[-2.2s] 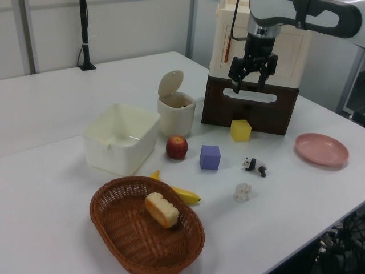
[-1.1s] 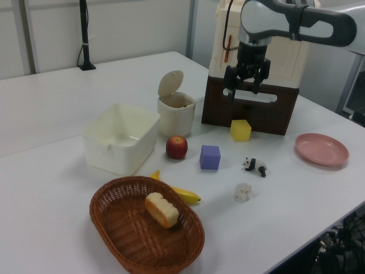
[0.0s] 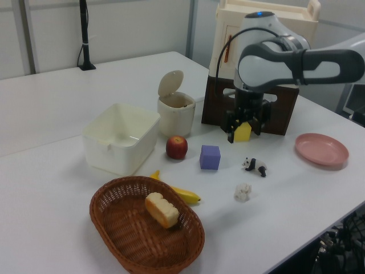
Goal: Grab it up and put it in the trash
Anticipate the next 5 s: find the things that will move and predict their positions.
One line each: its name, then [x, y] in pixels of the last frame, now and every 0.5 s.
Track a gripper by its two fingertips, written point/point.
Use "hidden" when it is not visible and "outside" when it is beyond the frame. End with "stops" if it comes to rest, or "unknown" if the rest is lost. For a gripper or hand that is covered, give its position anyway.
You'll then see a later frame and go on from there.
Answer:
gripper: [256, 133]/[231, 140] [266, 151]/[241, 159] [259, 162]/[235, 170] [249, 168]/[228, 177] [251, 173]/[230, 182] [252, 176]/[231, 185] [259, 177]/[238, 187] [259, 182]/[237, 192] [253, 182]/[232, 191] [252, 185]/[231, 194] [245, 190]/[236, 194]

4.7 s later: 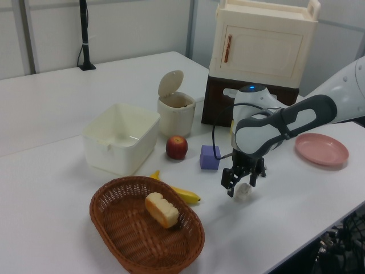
crumpled white paper ball: [243, 192] [240, 190] [220, 142] [203, 108] [199, 94] [194, 89] [183, 95] [179, 100] hidden hidden hidden
gripper: [251, 186]/[231, 195] [242, 189]/[237, 192] [223, 147]/[218, 149] [203, 104]/[199, 105] [201, 97]/[196, 97] [198, 87]/[193, 87] [185, 93]/[180, 93] [186, 97]/[176, 100] [194, 92]/[175, 97] [215, 81]/[193, 87] [250, 83]/[225, 88]

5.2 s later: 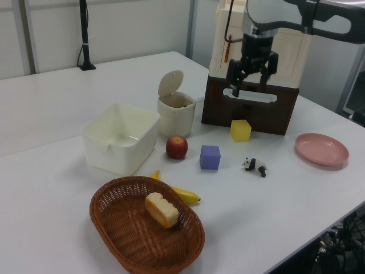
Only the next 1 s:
gripper: [261, 89]/[236, 96] [270, 97]/[246, 102] [268, 98]/[244, 104]

